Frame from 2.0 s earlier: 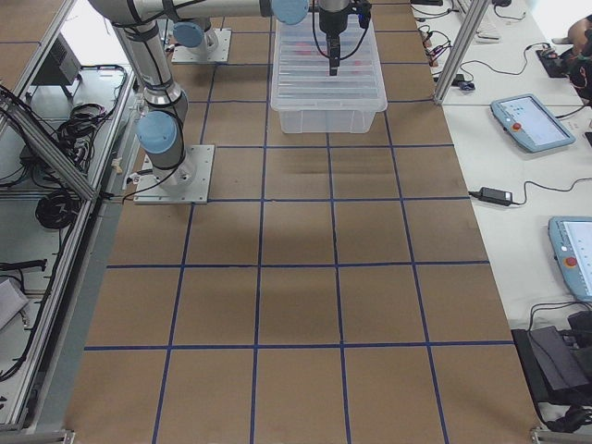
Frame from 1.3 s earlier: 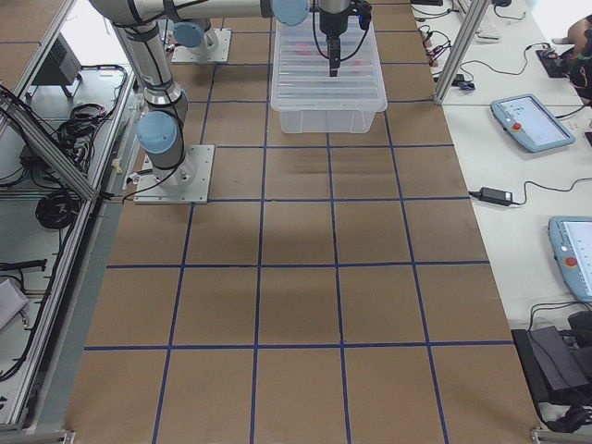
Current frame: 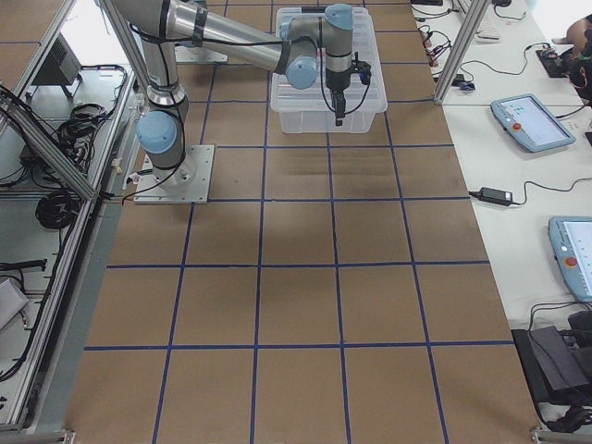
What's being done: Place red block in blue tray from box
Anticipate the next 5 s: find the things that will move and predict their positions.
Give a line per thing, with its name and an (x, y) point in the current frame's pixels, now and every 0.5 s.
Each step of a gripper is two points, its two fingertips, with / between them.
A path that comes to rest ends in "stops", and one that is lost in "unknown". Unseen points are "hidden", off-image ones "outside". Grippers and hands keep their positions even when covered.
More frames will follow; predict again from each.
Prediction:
clear plastic box lid: (327, 59) (328, 69) (329, 80) (330, 89) stops
robot's left gripper: outside outside outside outside (315, 5)/(318, 17) (316, 22)/(320, 33) (316, 30)/(323, 42) (319, 38)/(326, 49) (316, 43)/(323, 54) (315, 48)/(322, 60) (316, 53)/(321, 62)
robot's right gripper: (335, 110)/(339, 125) (337, 121)/(341, 134) (340, 137)/(343, 150) (341, 141)/(344, 156) (346, 92)/(349, 110) (334, 59)/(334, 78) stops

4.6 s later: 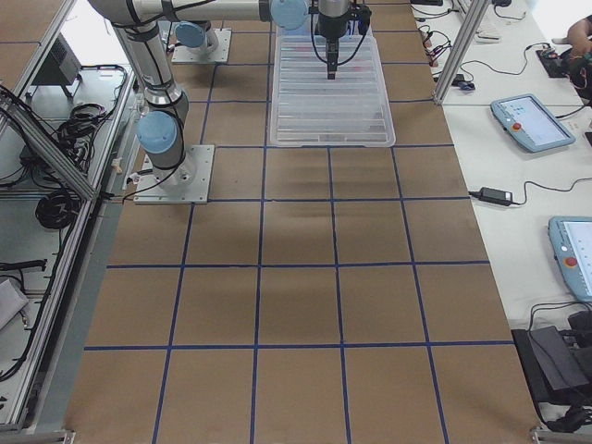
clear plastic box lid: (330, 89) (330, 89) (330, 89) (330, 89) (330, 89) (330, 89) (330, 89) (330, 89) (330, 89) (330, 79) (330, 65)
robot's left gripper: (315, 50)/(322, 61) (317, 54)/(320, 61) (322, 49)/(324, 53) (328, 23)/(330, 28) outside/(328, 3) (322, 4)/(322, 7) (317, 19)/(317, 22) (319, 13)/(319, 19) outside outside outside
robot's right gripper: (331, 60)/(331, 79) (331, 60)/(331, 79) (331, 60)/(331, 79) (332, 61)/(332, 79) (334, 67)/(335, 86) (335, 96)/(338, 114) (329, 132)/(332, 151) (325, 153)/(327, 174) (326, 153)/(327, 174) (329, 138)/(328, 158) (328, 120)/(326, 139)

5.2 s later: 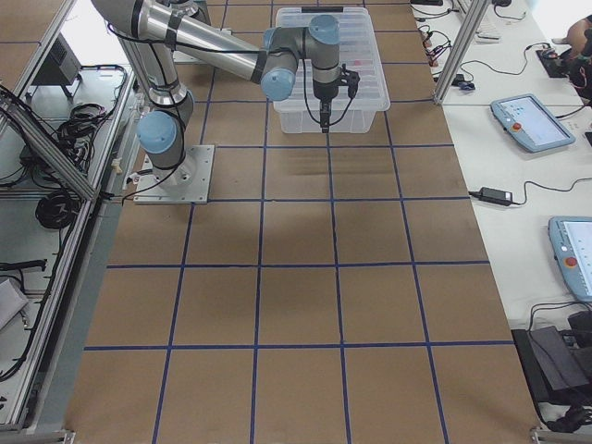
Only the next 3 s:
robot's right gripper: (327, 113)/(326, 131) (328, 108)/(327, 126) (329, 88)/(329, 107) (323, 62)/(323, 80) (327, 59)/(328, 76) stops

